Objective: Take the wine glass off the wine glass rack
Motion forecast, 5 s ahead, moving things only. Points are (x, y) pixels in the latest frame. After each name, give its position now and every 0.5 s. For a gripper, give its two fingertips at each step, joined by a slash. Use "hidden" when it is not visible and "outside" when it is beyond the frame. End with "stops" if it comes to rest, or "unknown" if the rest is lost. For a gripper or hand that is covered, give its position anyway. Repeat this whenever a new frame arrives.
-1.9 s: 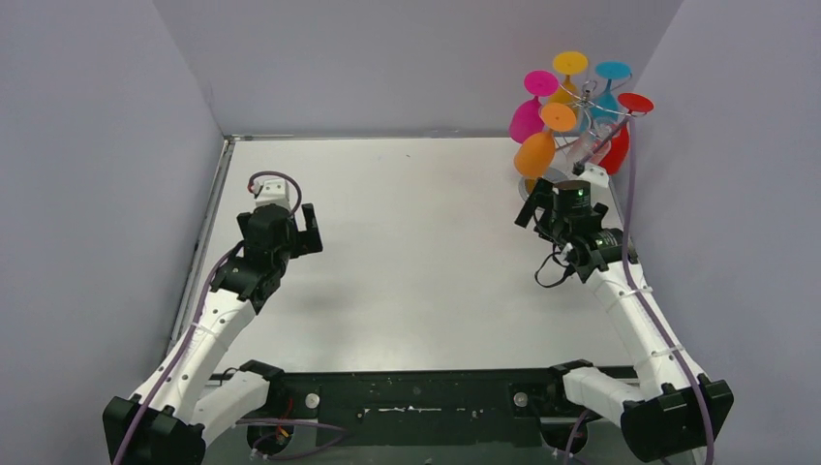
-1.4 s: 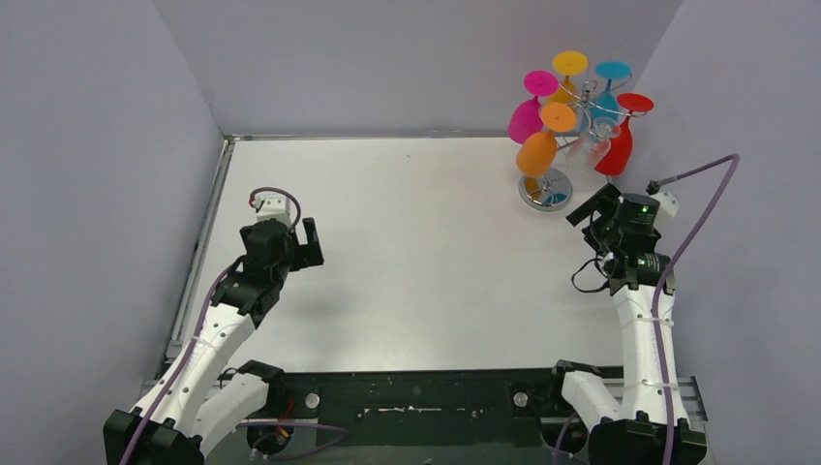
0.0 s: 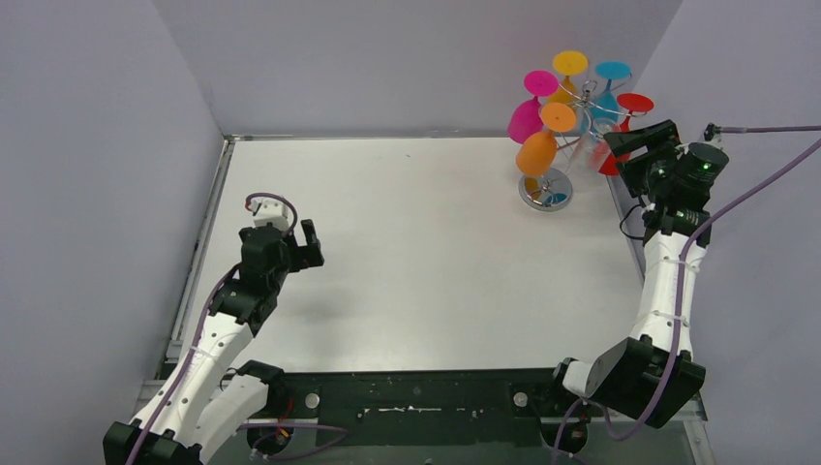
robot's right gripper: (609, 136)/(618, 160) (612, 128)/(616, 144) (611, 130)/(614, 139) (614, 127)/(616, 135) (615, 126)/(616, 132) (616, 124)/(616, 126) stops

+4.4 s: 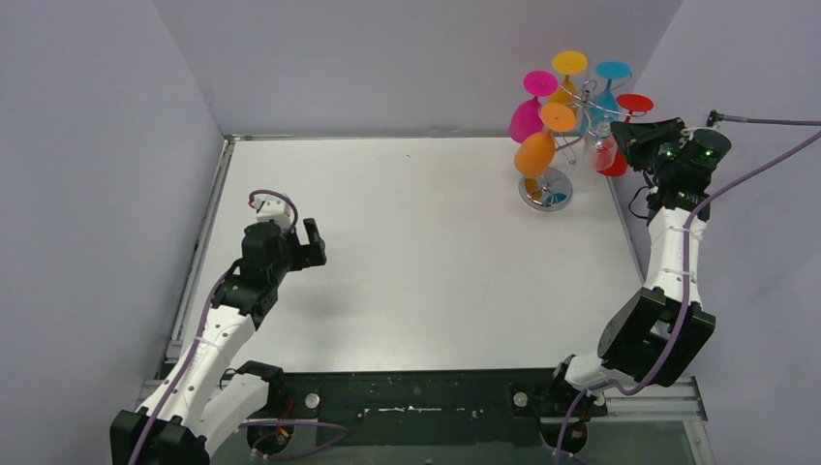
clear wine glass: (600, 145) (598, 145) (597, 146) (595, 144) (593, 140) (596, 137) (613, 138) (612, 151) (565, 176) (503, 201) (451, 218)
robot's left gripper: (288, 246)/(323, 243) (289, 247)/(324, 244) (289, 248)/(325, 244) (289, 248)/(324, 244) (289, 248)/(324, 244) (289, 248)/(324, 244) (288, 248)/(323, 244) (291, 249)/(325, 245) (304, 255)/(337, 253) (333, 247)/(358, 245) (364, 237)/(373, 239)
robot's right gripper: (612, 125)/(613, 125) (612, 125)/(612, 125) (618, 127)/(618, 128) (611, 128)/(610, 129) (602, 116)/(602, 117) (613, 117)/(613, 118) (626, 119)/(626, 120) (628, 131)/(627, 132) (592, 154)/(592, 154) (494, 194)/(495, 194) (431, 223)/(432, 223)

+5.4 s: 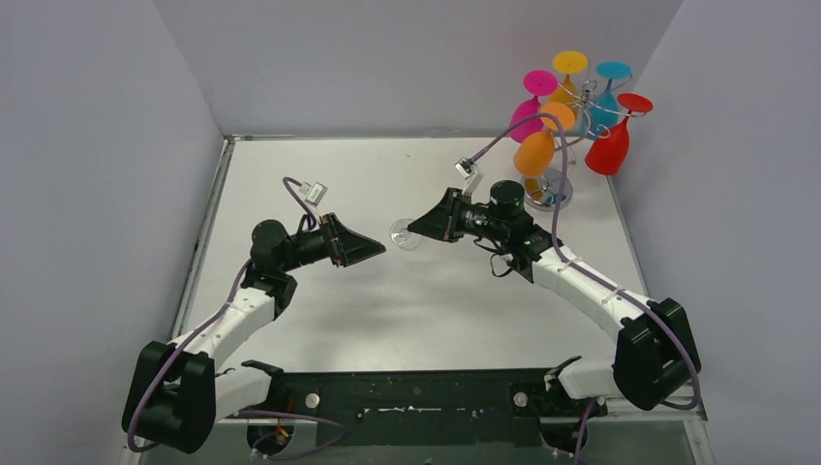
clear wine glass: (405, 234) (396, 243) (400, 238) (397, 235) (391, 239) (390, 239) (385, 243) (382, 237) stops
robot's right gripper: (408, 227)/(408, 226) (396, 237)/(396, 237) (401, 232)/(401, 232) (398, 229)/(399, 229) (392, 232)/(393, 232) (388, 237)/(391, 235) (387, 243)/(393, 239) (388, 257)/(393, 252) (382, 257)/(383, 254) stops

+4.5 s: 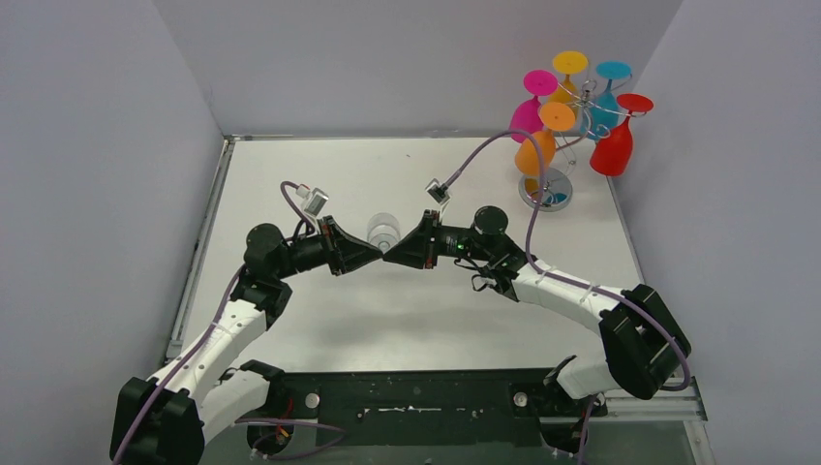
clear wine glass: (384, 234) (389, 234) (398, 244) (387, 261) (387, 269) (386, 274) stops
robot's left gripper: (383, 253)/(383, 253) (383, 252)/(385, 254) (380, 244)/(387, 254) (362, 231)/(375, 242) (377, 242)/(385, 257) (386, 261)/(390, 271) (389, 267)/(392, 273) (389, 271)/(391, 277) stops
robot's right gripper: (382, 256)/(382, 255) (384, 258)/(385, 257) (388, 272)/(388, 271) (386, 300)/(386, 298) (395, 299)/(395, 297) (398, 299)/(398, 297) (401, 298)/(401, 297) stops

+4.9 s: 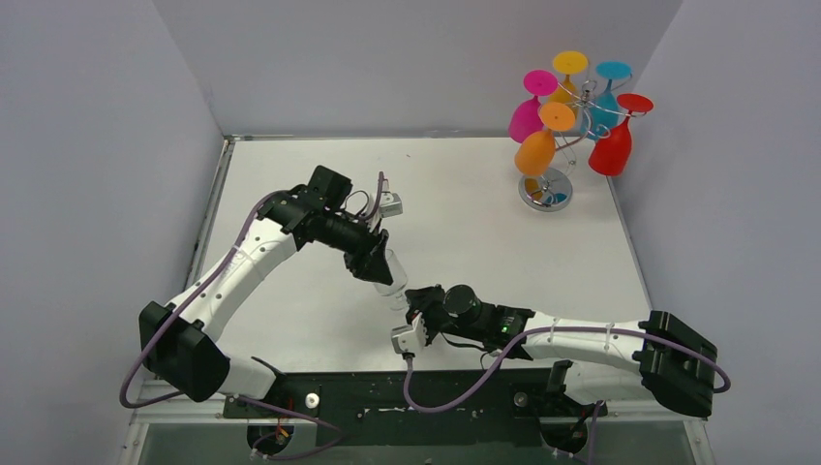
clear wine glass: (391, 277) (391, 278) (390, 279) (379, 272) (345, 254) (326, 243) (333, 242) stops
robot's left gripper: (391, 274)/(394, 282) (393, 278)/(393, 279) (393, 278)/(393, 279) (386, 274)/(386, 275) (361, 248)/(361, 249) (337, 240)/(338, 240) (348, 238)/(349, 239) (350, 235)/(355, 236) (338, 221)/(367, 225) (307, 221)/(343, 223) (283, 242)/(321, 241)
robot's right gripper: (406, 294)/(405, 292) (405, 294)/(405, 293) (407, 291)/(406, 285) (407, 285)/(407, 273) (417, 274)/(426, 252) (420, 239)/(459, 224) (433, 225)/(471, 225) (454, 221)/(490, 227) (445, 213)/(479, 224) (475, 154)/(510, 167) (554, 106)/(577, 124)

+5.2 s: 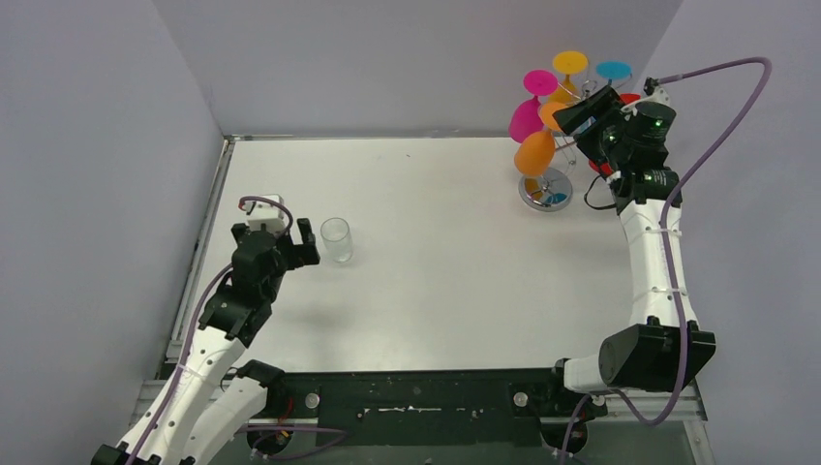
robot's right gripper: (556, 114)/(574, 133) (556, 118)/(570, 136) (565, 116)/(573, 129) (563, 117)/(569, 127) (561, 119)/(565, 126) (561, 118)/(563, 122) (560, 116)/(560, 117) (560, 109)/(560, 110) (556, 109)/(556, 110) stops

